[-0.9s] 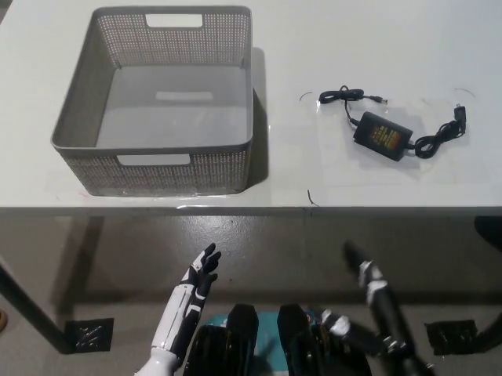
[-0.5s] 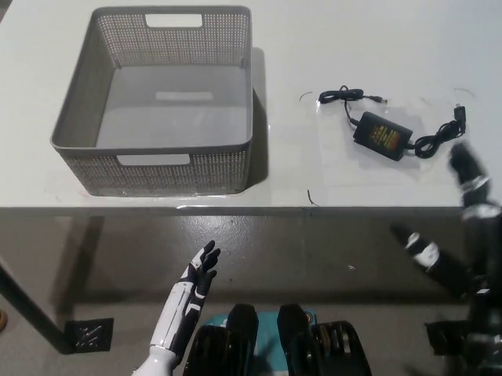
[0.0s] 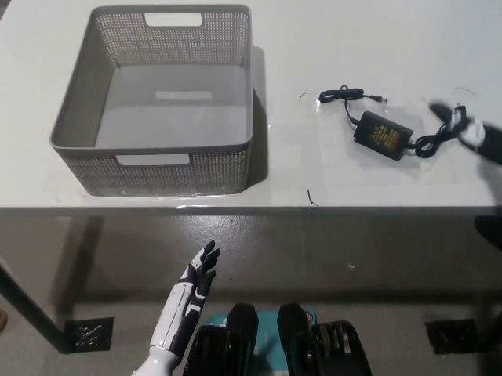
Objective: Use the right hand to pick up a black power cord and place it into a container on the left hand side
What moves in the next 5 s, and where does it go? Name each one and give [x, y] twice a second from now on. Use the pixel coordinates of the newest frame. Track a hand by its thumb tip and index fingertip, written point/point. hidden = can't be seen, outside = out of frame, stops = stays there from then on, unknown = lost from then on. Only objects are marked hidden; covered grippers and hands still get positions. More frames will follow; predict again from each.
black power adapter with cord: [391, 131] [391, 131] [391, 131] [391, 131] [391, 131] [391, 131] [390, 131] [391, 129] [404, 111] [414, 77] [431, 2]
left hand: [215, 273]/[213, 241] [215, 285]/[213, 254] [216, 289]/[214, 258] [218, 286]/[217, 255] [219, 281]/[219, 250] [220, 277]/[219, 246] [222, 270]/[221, 240] [222, 264]/[222, 234] [221, 264]/[222, 232] [219, 263]/[223, 225] [218, 264]/[223, 226]
right hand: [431, 105]/[500, 27] [384, 42]/[435, 0] [384, 95]/[413, 43] [386, 129]/[404, 79] [378, 145]/[394, 100] [368, 146]/[383, 103] [360, 153]/[375, 115] [368, 147]/[376, 109] [384, 128]/[390, 88] [389, 88]/[403, 53] [384, 0]/[408, 0]

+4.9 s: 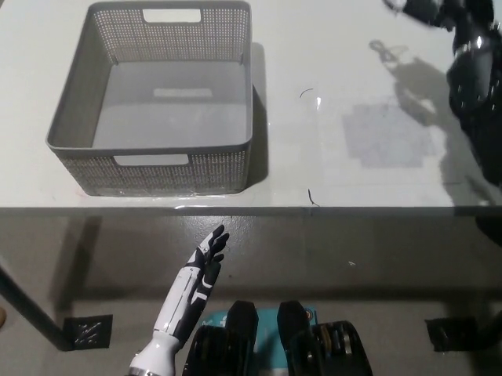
black power adapter with cord: [431, 2] hidden hidden hidden [147, 52] [169, 108] [169, 131] [169, 136] stops
left hand: [218, 263]/[223, 226] [219, 267]/[223, 230] [223, 271]/[226, 234] [229, 274]/[232, 237] [236, 272]/[237, 233] [239, 265]/[241, 225] [243, 264]/[244, 223] [244, 267]/[245, 225] [242, 271]/[242, 229] [240, 271]/[239, 230] [238, 269]/[238, 230]
right hand: [384, 0]/[408, 0] outside outside [106, 9]/[108, 0] [128, 63]/[124, 28] [154, 122]/[150, 69] [146, 131]/[154, 71] [124, 64]/[157, 14] [196, 26]/[258, 0] [302, 94]/[367, 54] [375, 219]/[417, 135]

